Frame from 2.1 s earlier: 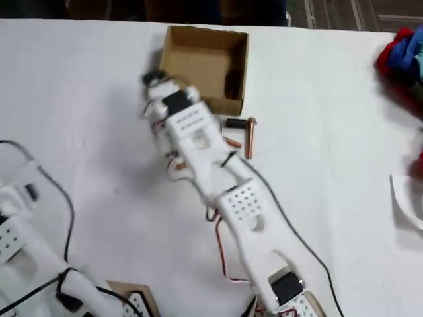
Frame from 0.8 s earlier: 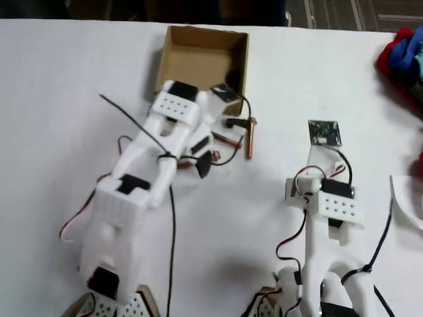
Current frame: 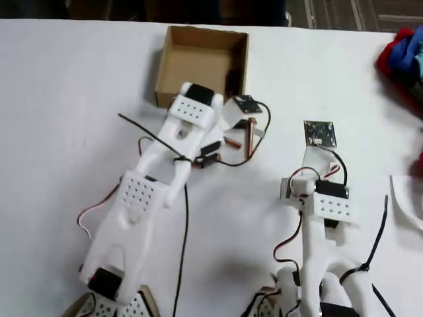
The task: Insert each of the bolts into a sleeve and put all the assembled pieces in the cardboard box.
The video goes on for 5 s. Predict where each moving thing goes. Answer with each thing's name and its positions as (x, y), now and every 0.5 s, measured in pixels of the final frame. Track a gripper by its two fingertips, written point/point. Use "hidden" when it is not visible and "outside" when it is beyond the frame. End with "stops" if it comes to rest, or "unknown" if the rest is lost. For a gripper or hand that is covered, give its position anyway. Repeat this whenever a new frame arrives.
copper bolt: (198, 160) hidden hidden (196, 188) (196, 186) hidden hidden hidden hidden (205, 80) (212, 82)
black sleeve: hidden hidden hidden hidden hidden hidden (287, 185) (269, 171) (252, 157) (238, 144) (240, 137)
left gripper: (194, 153)/(202, 168) (187, 155)/(195, 165) (190, 176)/(197, 188) (196, 177)/(203, 191) (197, 180)/(202, 190) (193, 147)/(199, 155) (176, 143)/(184, 148) (183, 121)/(193, 125) (190, 99)/(203, 102) (198, 82)/(212, 84) (205, 85)/(219, 88)
right gripper: (291, 193)/(303, 193) (291, 193)/(303, 193) (291, 193)/(303, 193) (291, 193)/(303, 193) (291, 193)/(303, 193) (290, 193)/(301, 193) (283, 184)/(295, 184) (264, 170)/(278, 169) (245, 157)/(260, 154) (230, 146)/(246, 141) (232, 140)/(248, 135)

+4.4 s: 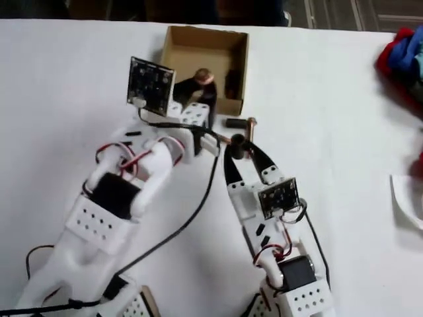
copper bolt: (204, 79) (210, 81) (217, 84) (243, 94) (250, 88) (249, 80) (247, 87) (242, 106) (251, 117) (261, 128) (251, 113)
black sleeve: (238, 145) (240, 138) (241, 132) hidden hidden hidden hidden hidden hidden (260, 137) (249, 117)
left gripper: (196, 81)/(211, 84) (203, 84)/(217, 87) (210, 87)/(224, 90) (235, 95)/(249, 99) (243, 90)/(256, 94) (241, 82)/(254, 86) (239, 89)/(252, 92) (233, 108)/(248, 113) (186, 115)/(214, 116) (140, 121)/(181, 119) (117, 132)/(161, 127)
right gripper: (230, 147)/(246, 143) (231, 141)/(248, 136) (233, 136)/(249, 130) (235, 131)/(252, 126) (234, 131)/(251, 126) (234, 131)/(251, 126) (233, 131)/(250, 127) (233, 131)/(250, 127) (241, 133)/(257, 130) (250, 134)/(264, 133) (241, 116)/(255, 115)

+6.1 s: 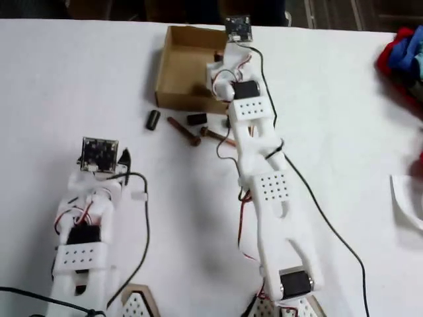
copper bolt: (219, 66) hidden hidden hidden (217, 83) stops
black sleeve: (219, 63) hidden hidden hidden (217, 79) stops
left gripper: (79, 159)/(126, 148) (69, 158)/(115, 147) (60, 158)/(104, 145) (52, 158)/(93, 144) (45, 158)/(83, 144) (42, 158)/(79, 144) stops
right gripper: (213, 65)/(226, 64) (212, 71)/(226, 69) (210, 77)/(226, 75) (189, 94)/(207, 90) (156, 118)/(175, 113) (143, 127)/(163, 122) (146, 128)/(164, 123) (148, 131)/(166, 124) (151, 130)/(169, 124) (157, 130)/(173, 125) (162, 133)/(177, 127)

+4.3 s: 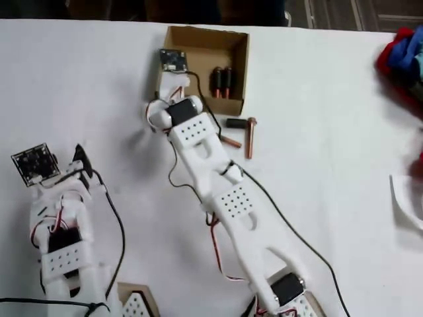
black sleeve: hidden hidden hidden hidden hidden (208, 171) (219, 178) (222, 181) (224, 178) hidden (291, 176)
left gripper: (42, 158)/(79, 144) (42, 158)/(79, 144) (42, 158)/(79, 144) (42, 158)/(79, 144) (42, 158)/(79, 144) (42, 158)/(79, 144) (42, 158)/(79, 144) (42, 158)/(79, 144) (55, 157)/(92, 146) (126, 145)/(157, 151) (166, 119)/(192, 123)
right gripper: (153, 129)/(171, 124) (161, 132)/(176, 126) (163, 133)/(177, 128) (166, 133)/(179, 128) (175, 125)/(188, 120) (197, 161)/(209, 157) (213, 179)/(225, 175) (216, 183)/(229, 179) (218, 180)/(231, 176) (261, 174)/(274, 170) (280, 178)/(293, 176)

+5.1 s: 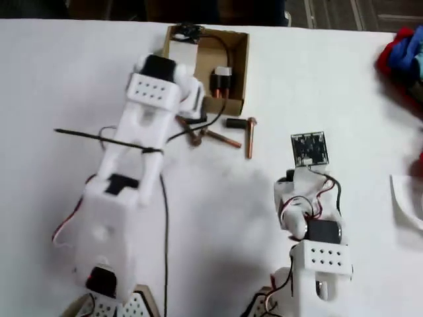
copper bolt: (188, 129) (188, 129) (187, 131) (182, 139) (158, 165) (151, 173) (149, 182) (149, 182) (150, 186) (148, 182) (141, 175)
black sleeve: (196, 119) (196, 119) (198, 120) (207, 122) stops
left gripper: (174, 114)/(199, 118) (180, 127)/(201, 129) (183, 139)/(197, 139) (173, 141)/(182, 146) (137, 166)/(140, 175) (132, 168)/(133, 177) (131, 173)/(137, 181) (130, 165)/(154, 169) (130, 178)/(152, 181) (132, 176)/(150, 179) (134, 169)/(146, 173)

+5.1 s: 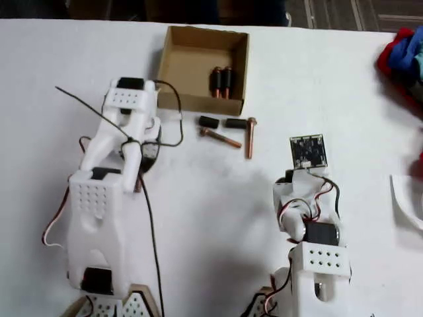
copper bolt: (140, 173) (147, 174) (144, 149) (156, 153) (186, 110) (206, 112) (234, 105) (246, 108) (249, 106) (252, 113) (254, 120)
black sleeve: (290, 177) (290, 177) (290, 177) (282, 176) (255, 151) (252, 134) (249, 129) stops
left gripper: (135, 168)/(145, 172) (145, 160)/(159, 166) (141, 136)/(151, 139) (154, 132)/(165, 135) (179, 109)/(194, 114) (200, 104)/(215, 110) (227, 99)/(243, 106) (239, 102)/(254, 108) (241, 101)/(256, 107) (244, 110)/(258, 117) (245, 118)/(259, 125)
right gripper: (282, 180)/(296, 178) (282, 180)/(296, 178) (282, 180)/(296, 178) (274, 177)/(289, 175) (247, 151)/(262, 147) (244, 133)/(260, 129) (241, 129)/(257, 125) stops

